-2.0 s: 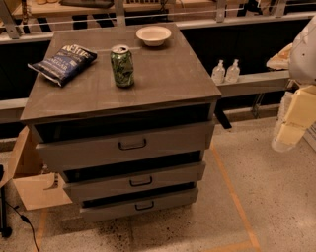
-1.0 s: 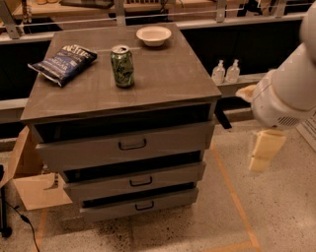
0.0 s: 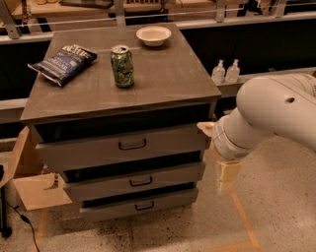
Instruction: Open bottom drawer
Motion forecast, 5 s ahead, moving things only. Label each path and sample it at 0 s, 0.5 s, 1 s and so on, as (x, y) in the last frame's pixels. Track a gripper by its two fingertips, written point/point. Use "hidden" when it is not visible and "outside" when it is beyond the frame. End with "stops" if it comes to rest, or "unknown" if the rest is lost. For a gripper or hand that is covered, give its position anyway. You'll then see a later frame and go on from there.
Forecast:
robot gripper with yellow fingers: (197, 125)/(222, 193) (196, 139)/(219, 204) (189, 160)/(208, 223) (180, 176)/(196, 234) (173, 192)/(189, 245) (172, 194)/(188, 246) (173, 201)/(187, 250) (172, 201)/(184, 250) (172, 201)/(181, 248) (172, 200)/(180, 245) (172, 196)/(180, 239)

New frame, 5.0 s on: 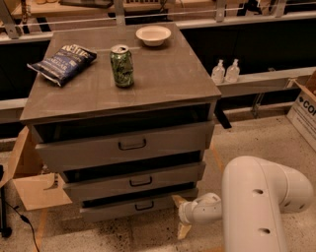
grey drawer with black handle: (140, 203) (140, 203) (140, 203) (140, 203) (140, 203) (140, 206) (141, 214) (141, 218) stops
robot gripper with yellow fingers: (172, 196)/(180, 239) (171, 191)/(179, 232) (170, 187)/(177, 226) (168, 189)/(173, 223) (165, 191)/(168, 220) (165, 198)/(169, 224) (169, 216)/(178, 244) (173, 204)/(180, 240) (174, 207)/(178, 230) (172, 212)/(173, 221) (168, 211)/(169, 217)

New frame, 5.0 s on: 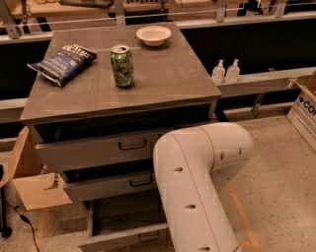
grey drawer with black handle: (142, 219) (142, 219) (142, 219) (142, 219) (142, 221) (144, 225) (145, 228) stops
robot gripper with yellow fingers: (168, 211)/(169, 217) (165, 210)/(166, 215) (164, 212)/(166, 217) (163, 213)/(164, 219) (159, 220)/(161, 226) (155, 229)/(157, 236) (151, 238)/(153, 245) (153, 239)/(154, 246) (154, 237)/(155, 244) (157, 234)/(159, 240) (166, 230)/(167, 236)

